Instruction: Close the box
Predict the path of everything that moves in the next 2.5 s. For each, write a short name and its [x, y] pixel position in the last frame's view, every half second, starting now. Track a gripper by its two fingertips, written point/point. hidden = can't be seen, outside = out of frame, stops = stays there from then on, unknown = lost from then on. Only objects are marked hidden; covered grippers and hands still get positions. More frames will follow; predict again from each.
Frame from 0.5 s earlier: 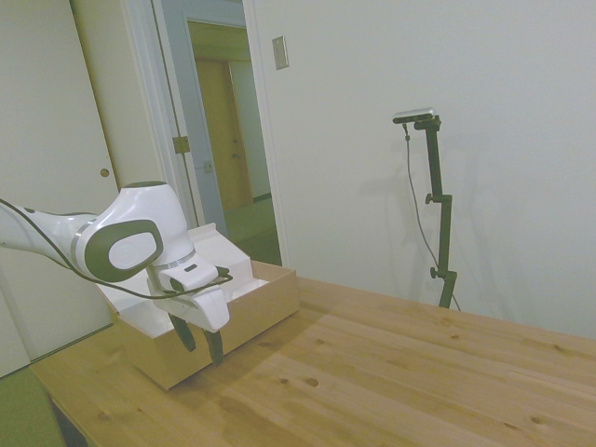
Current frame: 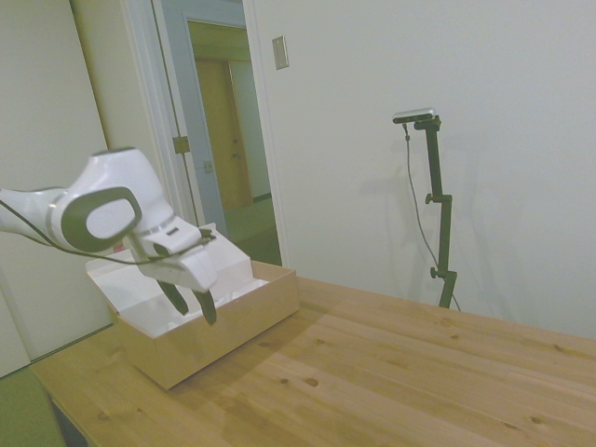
gripper: [213, 312]/[188, 305] [153, 222]/[126, 227] [141, 206]/[114, 217] [140, 223]/[115, 235] [149, 252]/[127, 266] [196, 201]/[172, 215]

